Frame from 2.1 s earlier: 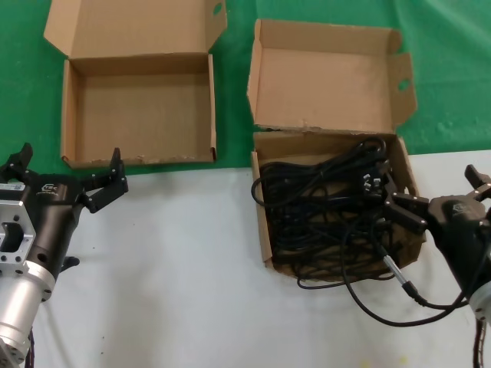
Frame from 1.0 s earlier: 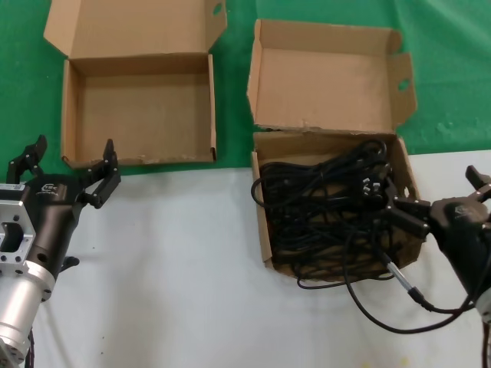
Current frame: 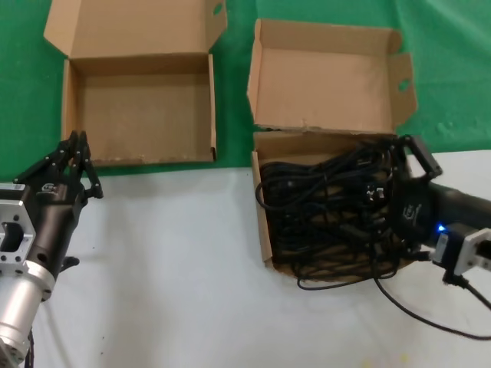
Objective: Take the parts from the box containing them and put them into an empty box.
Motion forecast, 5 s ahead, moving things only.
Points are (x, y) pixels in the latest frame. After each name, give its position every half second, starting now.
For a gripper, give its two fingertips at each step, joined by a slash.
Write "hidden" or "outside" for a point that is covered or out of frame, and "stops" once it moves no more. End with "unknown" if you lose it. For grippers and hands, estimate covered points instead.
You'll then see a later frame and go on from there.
bundled black power cord: (325, 178) (325, 178) (324, 176) (324, 173) (324, 171) (322, 158) (275, 119) (196, 66) (150, 67) (143, 101) (143, 103)
robot's right gripper: (344, 229)/(361, 146) (361, 223)/(335, 149) (347, 212)/(319, 144) (334, 197)/(313, 145) (334, 187)/(322, 157) (327, 170)/(323, 158) (293, 114)/(289, 103) (205, 80)/(201, 69) (158, 74)/(154, 64) (154, 75)/(147, 58) (192, 25)/outside

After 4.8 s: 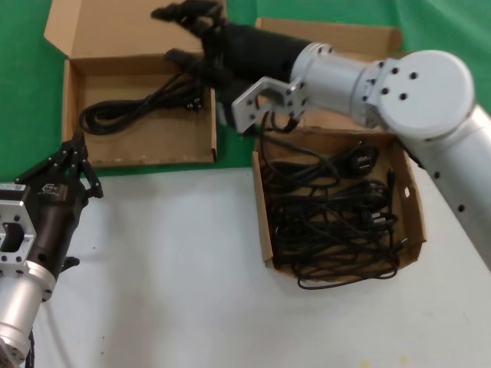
robot's left gripper: (76, 133)/(81, 134) (76, 133)/(81, 134) (75, 133)/(81, 134) (73, 135)/(80, 136) (64, 138)/(84, 139) (46, 143)/(96, 145) (30, 150)/(104, 152) (22, 154)/(107, 156) stops
robot's right gripper: (168, 49)/(160, 24) (225, 23)/outside (241, 48)/outside (262, 78)/outside (287, 102)/(348, 31) (316, 126)/(389, 75) (349, 152)/(428, 121) (378, 174)/(458, 161) stops

